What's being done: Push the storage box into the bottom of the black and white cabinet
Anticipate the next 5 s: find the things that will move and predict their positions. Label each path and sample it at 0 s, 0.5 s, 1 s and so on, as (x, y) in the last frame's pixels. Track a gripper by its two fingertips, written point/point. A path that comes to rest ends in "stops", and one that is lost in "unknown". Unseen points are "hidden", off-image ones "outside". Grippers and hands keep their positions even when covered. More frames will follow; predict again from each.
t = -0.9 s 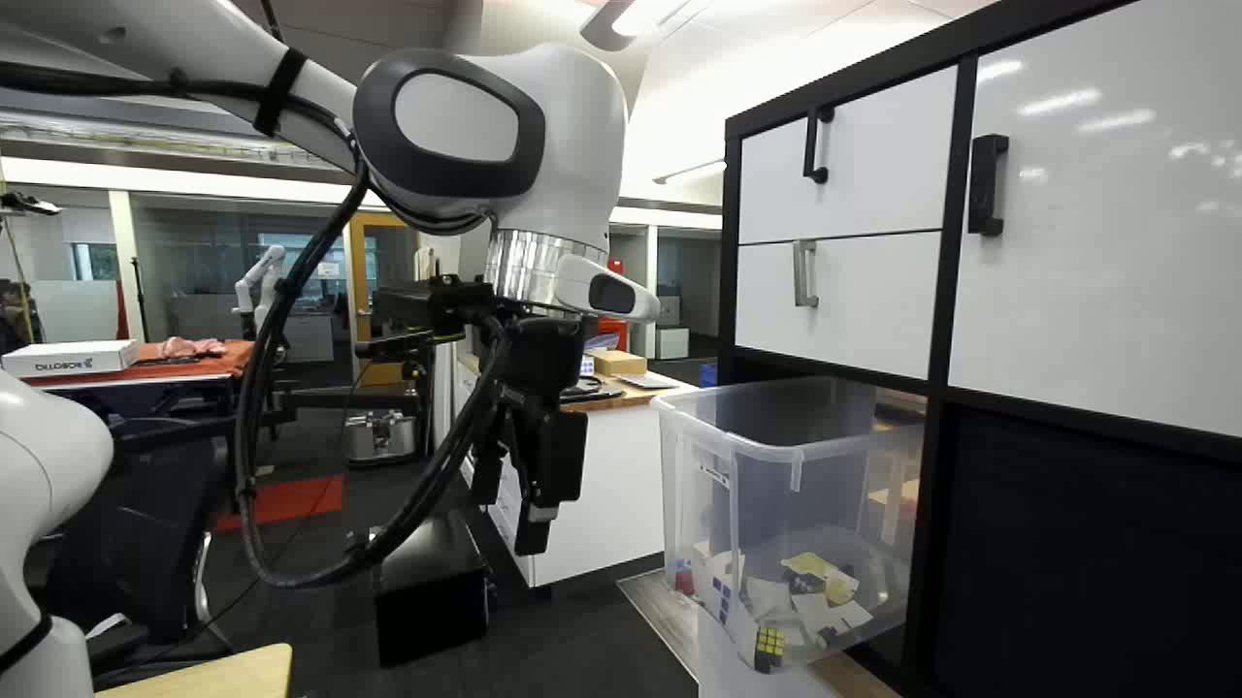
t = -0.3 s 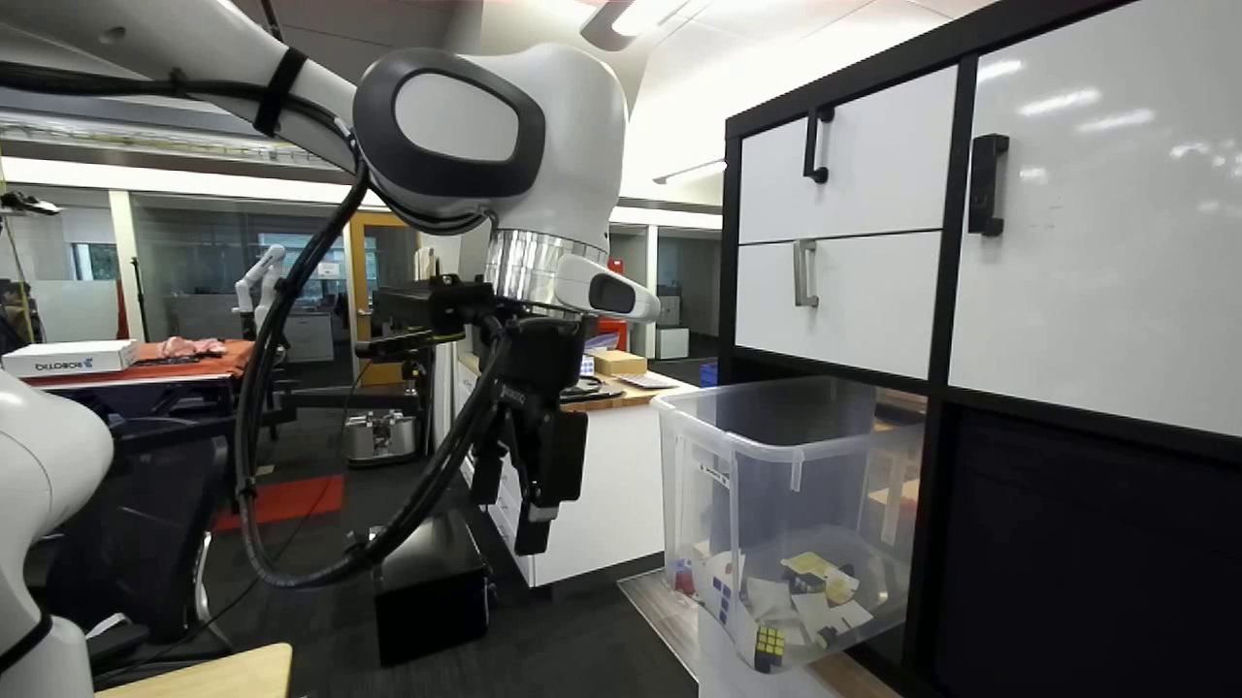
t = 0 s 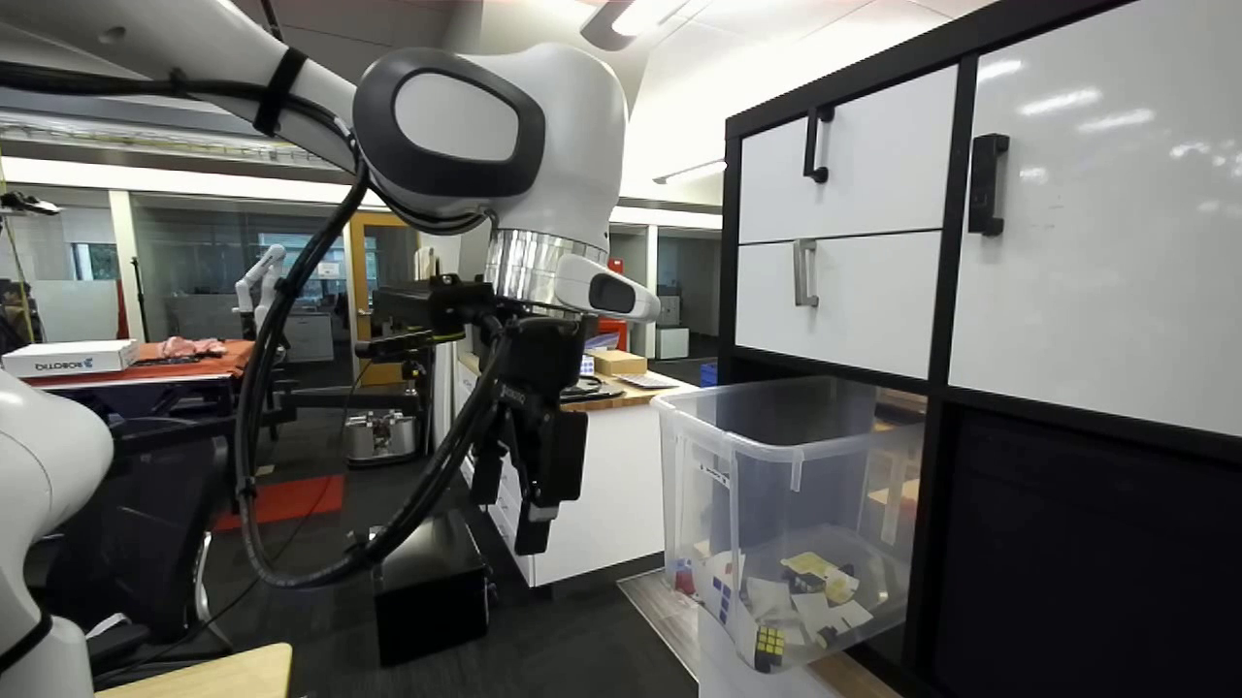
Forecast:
clear plastic storage box: (790, 514) (790, 514) (790, 514) (790, 514) (790, 514) (790, 514) (790, 514) (802, 510) (816, 506) (833, 502) (847, 498)
gripper: (531, 551)/(486, 506) (531, 551)/(486, 506) (567, 523)/(519, 488) (593, 494)/(554, 468) (615, 474)/(584, 452) (654, 497)/(620, 476) (704, 499)/(668, 479) (731, 508)/(694, 487) (756, 502)/(718, 483) (774, 492)/(737, 477) (791, 488)/(752, 476)

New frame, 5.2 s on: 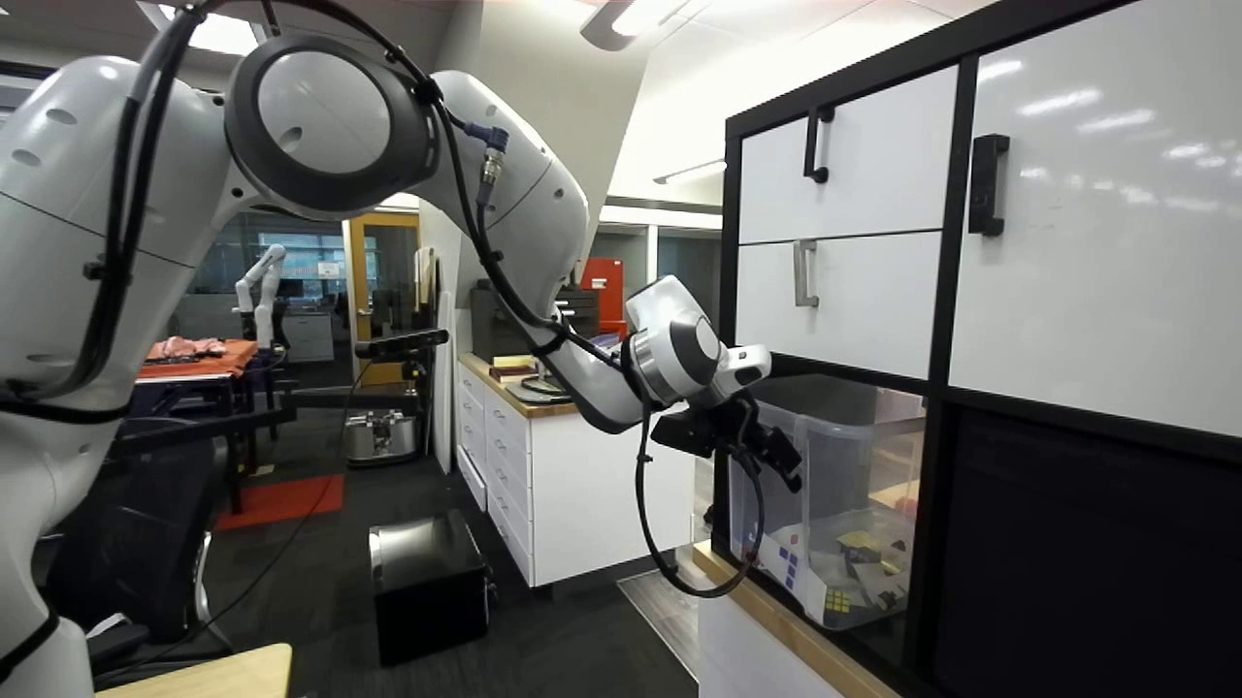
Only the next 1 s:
gripper: (795, 487)/(756, 475) (801, 489)/(762, 478) (769, 528)/(731, 507)

